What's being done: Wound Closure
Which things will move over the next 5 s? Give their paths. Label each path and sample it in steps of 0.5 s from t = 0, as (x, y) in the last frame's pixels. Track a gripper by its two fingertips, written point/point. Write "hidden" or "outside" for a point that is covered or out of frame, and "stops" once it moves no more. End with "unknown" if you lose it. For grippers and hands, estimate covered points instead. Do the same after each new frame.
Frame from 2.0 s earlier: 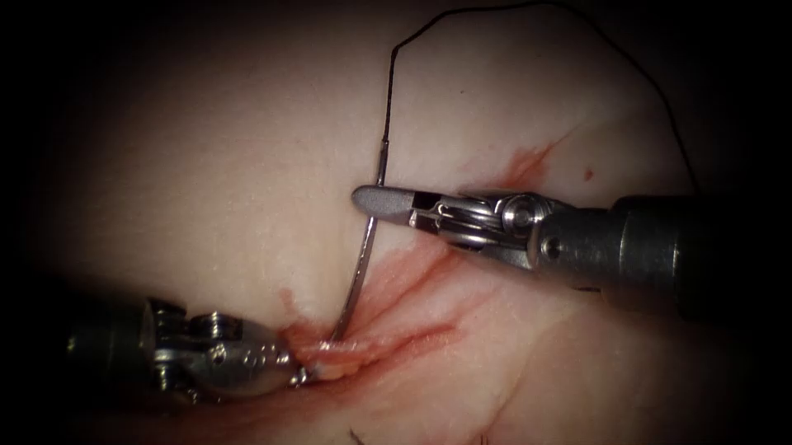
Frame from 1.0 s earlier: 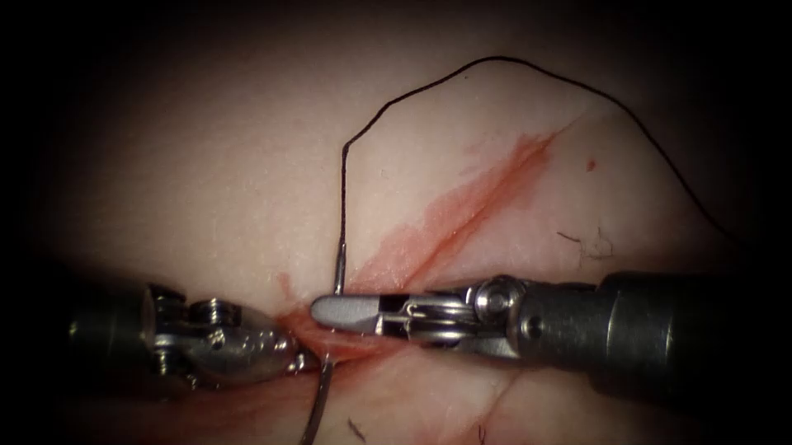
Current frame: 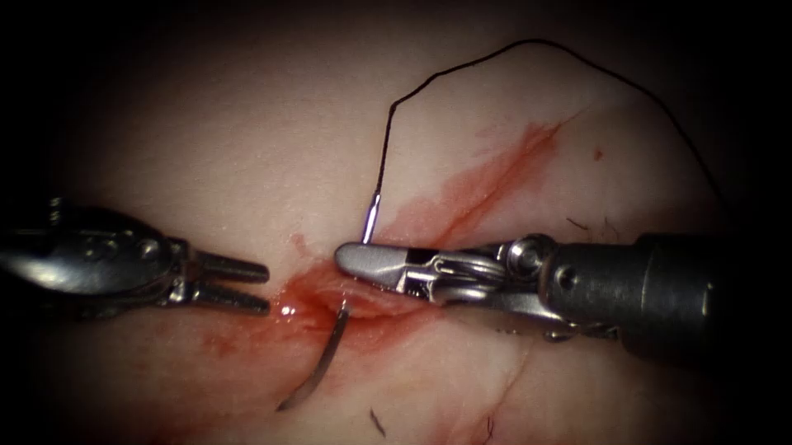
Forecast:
curved suture needle: (345, 307) (350, 292) (354, 284) (358, 282) (359, 282) (332, 331) (299, 300) (227, 219) (199, 95) (223, 87) (258, 110)
black suture thread: (542, 99) (547, 95) (548, 95) (552, 95) (572, 96) (569, 155) (574, 162) (536, 183) (491, 161) (479, 157) (474, 161)
left gripper: (269, 273)/(270, 308) (328, 310)/(306, 370) (348, 313)/(322, 394) (350, 346)/(339, 381) (353, 350)/(339, 388) (333, 356)/(327, 391) (314, 283)/(312, 315) (231, 154)/(227, 180) (143, 55)/(144, 81) (161, 58)/(164, 90) (204, 85)/(208, 122)
right gripper: (335, 256)/(339, 262) (344, 244)/(348, 250) (344, 239)/(348, 246) (349, 239)/(353, 246) (351, 269)/(363, 232) (366, 235)/(396, 178) (384, 222)/(415, 166) (396, 226)/(429, 164) (410, 225)/(443, 162) (405, 243)/(433, 181) (394, 265)/(418, 205)

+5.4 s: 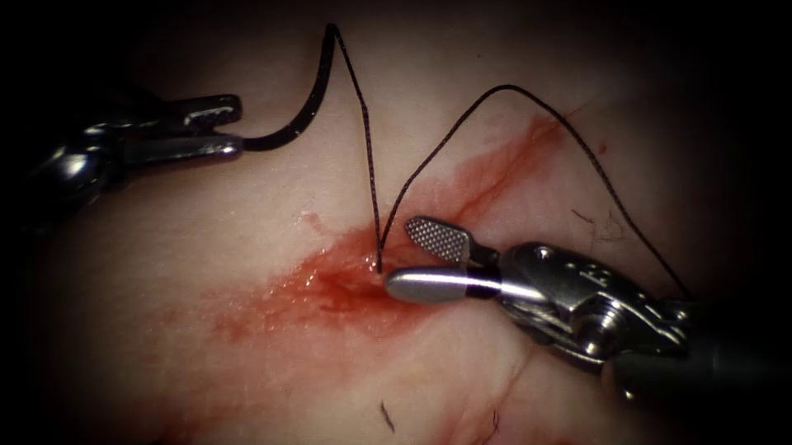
curved suture needle: (286, 129) (292, 132) (290, 129) (293, 123) (298, 114) (283, 104) (267, 96) (266, 94) (270, 95) stops
black suture thread: (470, 163) (470, 163) (460, 160) (449, 163) (446, 179) (463, 190) (490, 201) (494, 208) (490, 205) (491, 206) (507, 199)
left gripper: (239, 106)/(243, 147) (245, 110)/(249, 151) (243, 108)/(246, 149) (241, 101)/(244, 144) (236, 91)/(238, 137) (218, 83)/(219, 126) (201, 75)/(202, 115) (200, 72)/(202, 113) (205, 73)/(207, 114) stops
right gripper: (386, 283)/(406, 224) (369, 275)/(391, 220) (376, 239)/(390, 209) (404, 179)/(410, 166) (441, 153)/(449, 112) (460, 263)/(469, 183) (448, 356)/(454, 293) (409, 351)/(423, 287) (374, 321)/(393, 257) (383, 300)/(386, 290) (438, 276)/(442, 265)

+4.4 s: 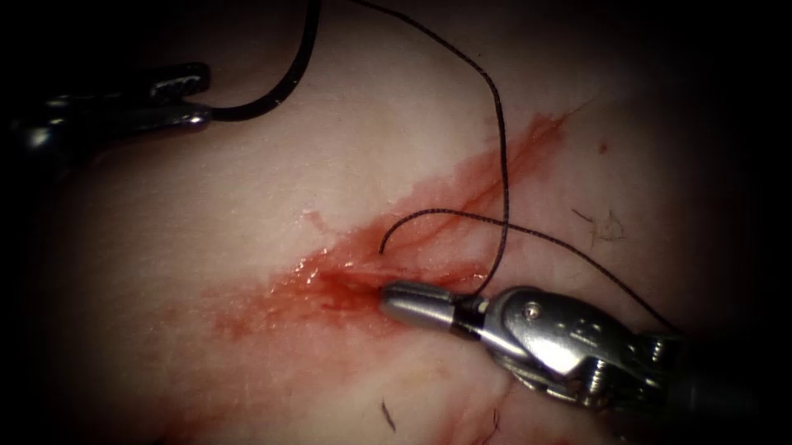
black suture thread: (490, 205) (501, 203) (528, 180) (539, 164) (543, 181) stops
left gripper: (209, 75)/(210, 116) (209, 75)/(212, 116) (211, 76)/(213, 117) (212, 77)/(214, 118) (213, 78)/(216, 118) (216, 79)/(219, 119) (219, 80)/(222, 121) (221, 80)/(225, 121) stops
right gripper: (380, 300)/(382, 290) (415, 288)/(419, 277) (536, 222)/(539, 209) (628, 173)/(633, 151) (528, 307)/(541, 244) (450, 355)/(472, 277) (387, 345)/(417, 270) (368, 337)/(395, 283) (375, 328)/(393, 298) (375, 319)/(385, 303) (375, 315)/(380, 306)

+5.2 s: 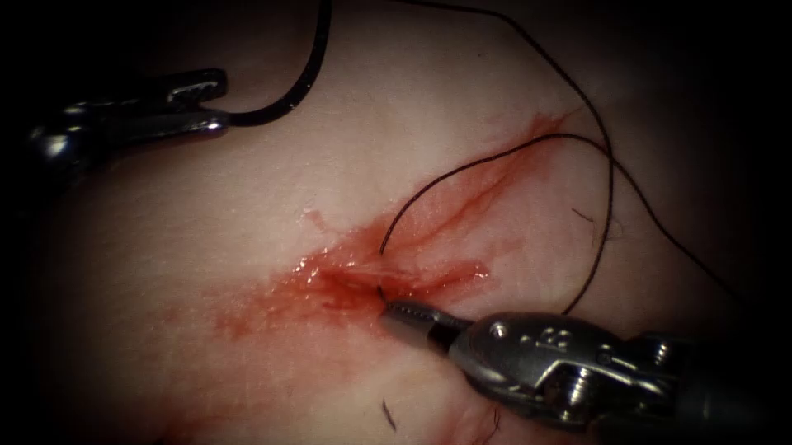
curved suture needle: (287, 101) (287, 103) (289, 104) (292, 105) (294, 107) (297, 108) (300, 110) stops
black suture thread: (547, 185) (551, 167) (551, 179) (551, 191) (551, 200) (551, 200) (551, 200) (548, 190) (544, 173) (535, 166) (516, 173)
left gripper: (226, 82)/(230, 122) (226, 83)/(229, 124) (228, 85)/(231, 125) (230, 86)/(233, 126) (233, 89)/(236, 128) (237, 92)/(241, 131) (239, 94)/(244, 134) (241, 96)/(245, 137) stops
right gripper: (382, 316)/(387, 308) (548, 236)/(554, 227) (588, 225)/(608, 203) (627, 213)/(662, 178) (623, 232)/(665, 177) (484, 314)/(513, 244) (415, 315)/(427, 283) (461, 284)/(465, 275) (565, 249)/(570, 241) (627, 229)/(634, 220) outside

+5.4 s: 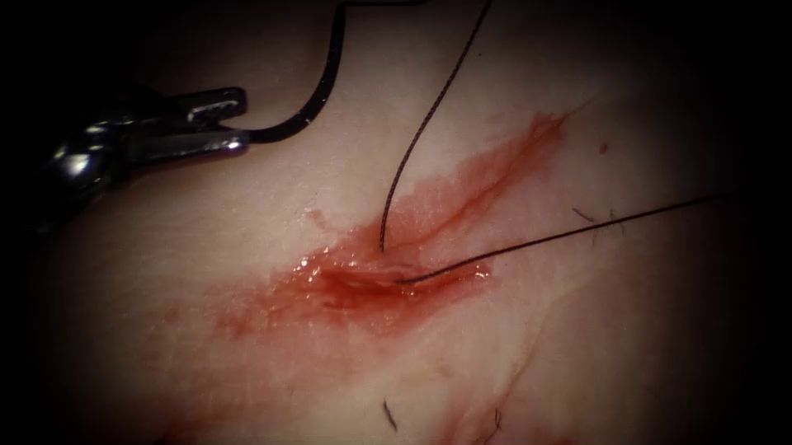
black suture thread: (501, 179) (486, 222) (475, 253) (470, 266) (474, 194) (429, 208) (402, 222) (404, 222) (408, 222) stops
right gripper: outside outside (599, 367)/(599, 278) (724, 402)/(691, 297) (736, 221)/(720, 152) (719, 119)/(694, 139) (604, 198)/(595, 182) (455, 323)/(466, 285) (384, 363)/(407, 334) (366, 356)/(388, 329) (360, 350)/(372, 336)

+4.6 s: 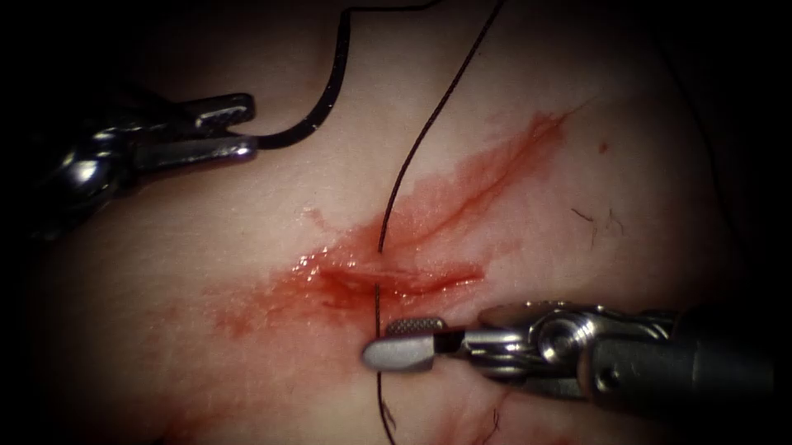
curved suture needle: (309, 121) (311, 122) (312, 122) (312, 122) (311, 122) (310, 122) (308, 122) (308, 122) (308, 122) (323, 151) (345, 179)
black suture thread: (408, 222) (413, 222) (429, 222) (443, 222) (449, 230) (462, 238) (483, 247) (501, 241) (507, 241) (504, 234) (500, 230)
left gripper: (254, 105)/(257, 148) (255, 107)/(259, 150) (256, 108)/(260, 151) (256, 108)/(260, 151) (255, 108)/(259, 151) (254, 108)/(258, 150) (252, 108)/(256, 150) (252, 108)/(256, 150) (252, 108)/(256, 150) (285, 145)/(289, 186) (326, 191)/(328, 231)
right gripper: (363, 354)/(384, 328) (359, 349)/(369, 338) (404, 351)/(409, 346) (466, 369)/(471, 364) (537, 387)/(542, 381) (628, 390)/(632, 383) (731, 376)/(735, 368) outside outside outside outside

